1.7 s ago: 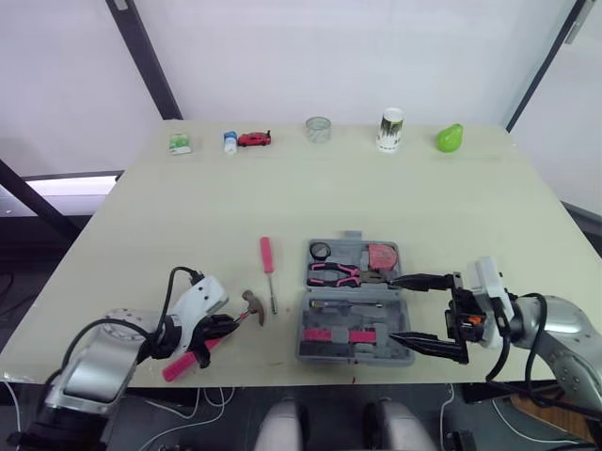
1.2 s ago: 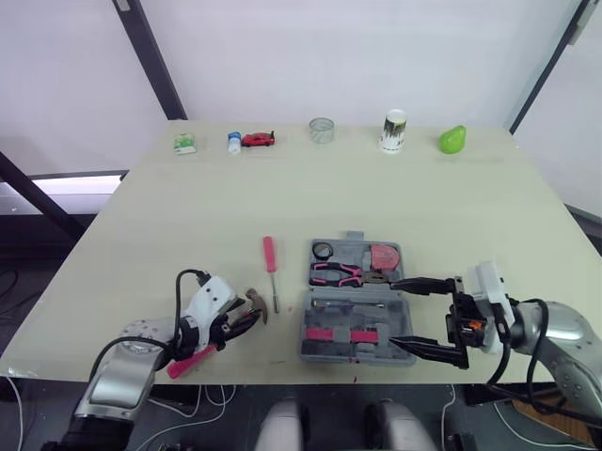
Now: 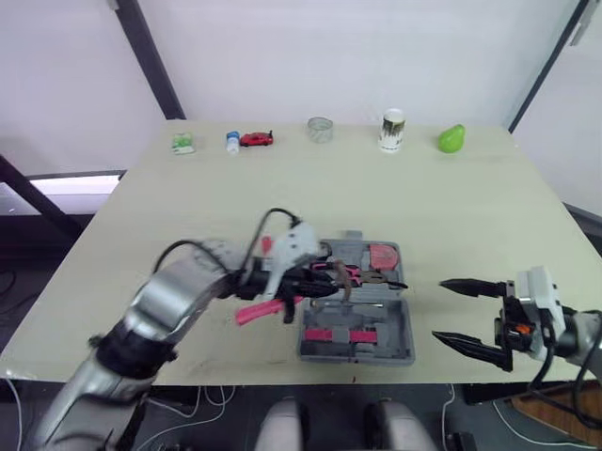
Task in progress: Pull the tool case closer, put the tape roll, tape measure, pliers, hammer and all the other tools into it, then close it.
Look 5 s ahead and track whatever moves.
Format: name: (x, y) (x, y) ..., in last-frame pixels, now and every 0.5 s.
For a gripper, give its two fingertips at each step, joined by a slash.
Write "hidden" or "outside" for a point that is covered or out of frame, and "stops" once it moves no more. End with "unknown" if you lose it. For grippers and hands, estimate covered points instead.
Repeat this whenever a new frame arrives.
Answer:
pink-handled hammer: (297, 299) (319, 306) (341, 313) (363, 319) (362, 320) (363, 320) (362, 322) stops
left gripper: (333, 281)/(339, 288) (353, 292)/(357, 301) (373, 303)/(376, 313) (393, 315)/(395, 325) (389, 317)/(392, 327) (383, 309)/(386, 316) (374, 309)/(375, 315) (362, 318)/(363, 322) (305, 313)/(314, 318) (248, 309)/(266, 314) (198, 328)/(228, 334)
right gripper: (439, 283)/(432, 333) (455, 284)/(449, 334) (471, 286)/(466, 336) (487, 288)/(483, 338) (486, 290)/(483, 340) (483, 292)/(480, 342) (480, 291)/(477, 340) (477, 288)/(473, 336) (456, 274)/(446, 315) (435, 260)/(419, 293) (473, 282)/(456, 313)

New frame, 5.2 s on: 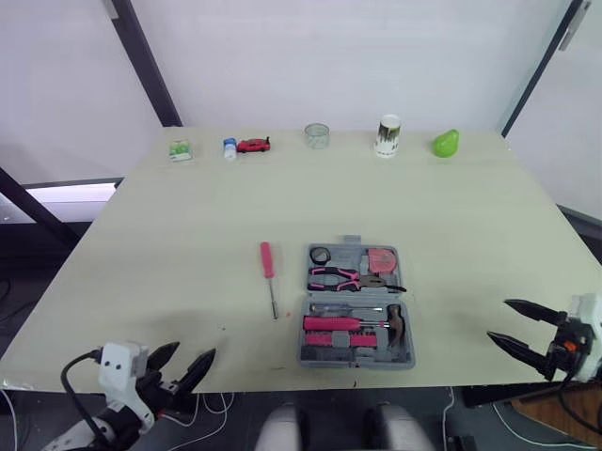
pink-handled screwdriver: (270, 272) (270, 272) (270, 272) (270, 272) (260, 292) (242, 322) (249, 313) stops
left gripper: (180, 342)/(215, 349) (196, 288)/(232, 292) (224, 279)/(255, 282) (252, 271)/(278, 272) (257, 283)/(268, 283) (239, 311)/(251, 311) (245, 302)/(258, 301) (225, 292)/(260, 308) (234, 280)/(225, 316) (261, 288)/(228, 321) (261, 293)/(246, 322)
right gripper: (504, 301)/(487, 333) (468, 276)/(454, 313) (438, 268)/(427, 309) (409, 259)/(399, 305) (403, 262)/(395, 310) (397, 269)/(391, 319) (392, 269)/(388, 320) (392, 272)/(388, 324) (387, 272)/(383, 327) (390, 278)/(382, 334) (390, 282)/(382, 335)

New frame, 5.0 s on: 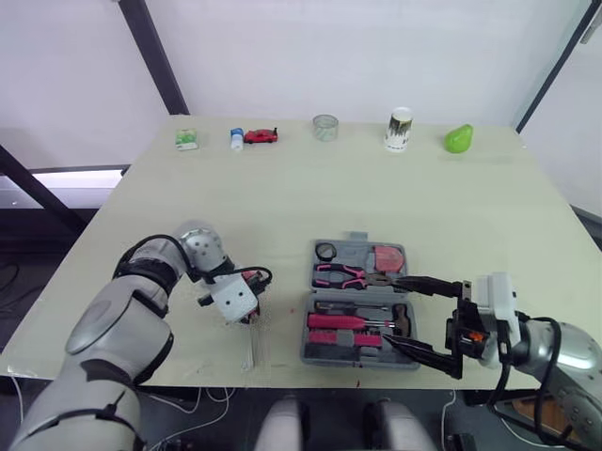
pink-handled screwdriver: (250, 314) (250, 309) (251, 305) (253, 305) (254, 305) (239, 310) (242, 307) (252, 304) (251, 304) (246, 306) (293, 321)
left gripper: (261, 293)/(246, 322) (237, 307)/(231, 328) (229, 305)/(223, 327) (252, 282)/(235, 316) (255, 294)/(246, 305) (239, 301)/(241, 312) (239, 306)/(248, 311) (243, 307)/(261, 312) (237, 310)/(264, 320) (239, 306)/(253, 308) (288, 317)/(295, 329)
right gripper: (390, 282)/(382, 335) (387, 281)/(381, 336) (384, 282)/(379, 339) (387, 286)/(380, 345) (393, 288)/(383, 346) (387, 281)/(381, 337) (386, 279)/(384, 335) (391, 281)/(392, 337) (398, 284)/(399, 339) (397, 284)/(399, 339) (420, 299)/(424, 355)

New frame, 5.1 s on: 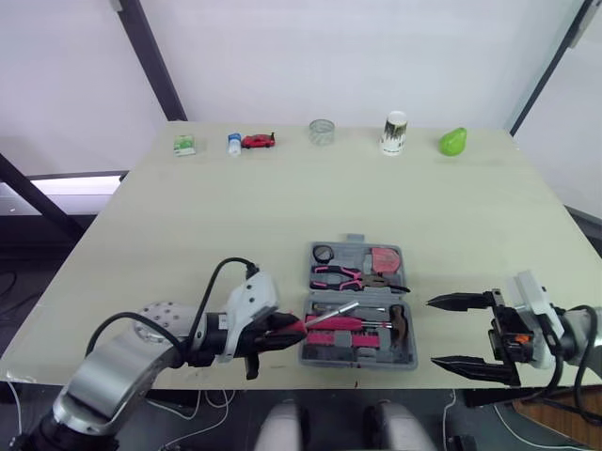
pink-handled screwdriver: (306, 325) (339, 342) (353, 350) (358, 354) stops
left gripper: (300, 320)/(307, 335) (332, 334)/(336, 350) (350, 342)/(351, 358) (357, 346)/(358, 360) (356, 341)/(357, 357) (354, 333)/(353, 353) (348, 338)/(348, 347) (345, 318)/(346, 323) (277, 288)/(285, 293) (227, 308)/(249, 326) (256, 291)/(263, 298)
right gripper: (426, 303)/(431, 359) (457, 312)/(464, 370) (466, 300)/(473, 358) (465, 299)/(473, 357) (463, 302)/(471, 360) (461, 306)/(470, 363) (461, 309)/(468, 368) (437, 289)/(428, 338) (409, 257)/(388, 286) (486, 294)/(462, 320) (449, 279)/(443, 288)

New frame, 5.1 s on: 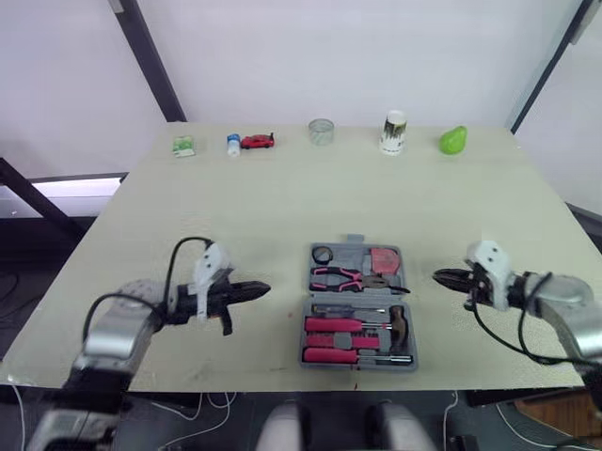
pink-handled hammer: (358, 325) (358, 325) (358, 324) (357, 330) (356, 335) (354, 339) stops
pink-handled screwdriver: (357, 356) (357, 356) (353, 355) (352, 362) (352, 368) (351, 373) stops
grey tool case: (358, 306) (358, 306) (357, 304) (356, 309) (355, 315) (353, 319) stops
left gripper: (267, 285)/(270, 288) (298, 294)/(300, 299) (311, 289)/(309, 294) (310, 295)/(308, 300) (308, 301)/(306, 306) (306, 307)/(304, 311) (301, 309)/(300, 313) (280, 313)/(284, 319) (223, 320)/(240, 341) (242, 302)/(263, 331) (299, 309)/(309, 327)
right gripper: (434, 272)/(433, 277) (428, 296)/(427, 300) (405, 297)/(404, 301) (404, 300)/(403, 304) (403, 304)/(402, 307) (401, 307)/(400, 310) (399, 307)/(398, 311) (417, 300)/(415, 309) (478, 298)/(470, 327) (479, 286)/(469, 318) (442, 279)/(431, 303)

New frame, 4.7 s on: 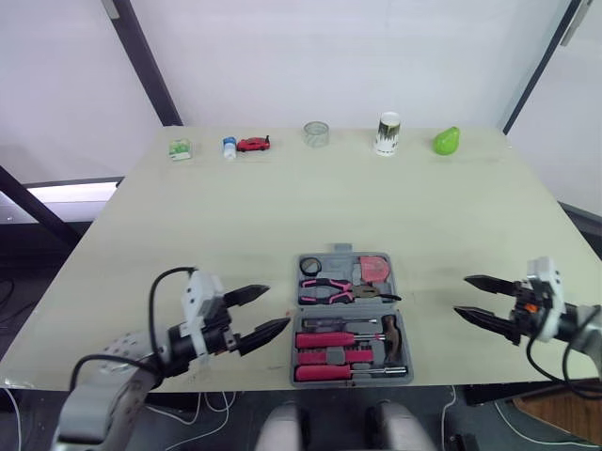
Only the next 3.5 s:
grey tool case: (351, 320) (351, 320) (348, 319) (344, 317) (340, 316) (342, 335) (350, 349) (350, 349)
left gripper: (270, 288)/(290, 319) (319, 323)/(323, 332) (325, 335)/(326, 340) (321, 342)/(322, 347) (317, 350)/(318, 354) (253, 336)/(256, 340) (236, 293)/(244, 301) (220, 304)/(244, 327)
right gripper: (464, 278)/(453, 308) (428, 279)/(416, 300) (405, 274)/(397, 289) (386, 268)/(383, 277) (367, 261)/(370, 266) (388, 268)/(389, 280) (412, 277)/(408, 316) (459, 289)/(451, 329)

